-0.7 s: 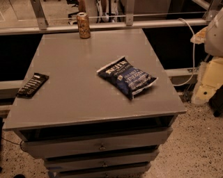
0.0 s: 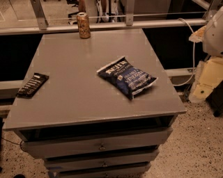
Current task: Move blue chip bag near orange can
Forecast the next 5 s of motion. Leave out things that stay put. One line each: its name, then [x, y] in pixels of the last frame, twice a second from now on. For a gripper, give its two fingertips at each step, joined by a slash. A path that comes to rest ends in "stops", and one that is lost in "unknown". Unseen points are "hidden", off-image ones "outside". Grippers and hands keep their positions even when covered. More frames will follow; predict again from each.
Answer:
blue chip bag: [127, 77] [127, 77] [127, 77] [127, 77] [127, 77] [129, 69] [130, 61] [132, 55] [130, 48] [129, 36] [124, 28]
robot gripper: [194, 101]/[190, 39] [174, 91]/[177, 39] [161, 89]/[167, 46] [150, 90]/[157, 55] [139, 91]/[148, 65] [140, 77]/[146, 60] [141, 62]/[144, 54] [142, 53]/[143, 50] [139, 47]/[141, 44] [136, 36]/[137, 34] [130, 29]/[131, 27]

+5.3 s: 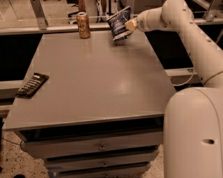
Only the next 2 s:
blue chip bag: [120, 24] [111, 27] [105, 29] [101, 31] [101, 33]
robot gripper: [125, 25]/[126, 24] [116, 27]/[117, 25] [110, 29]/[111, 27] [104, 31]/[107, 27] [100, 34]/[107, 23]

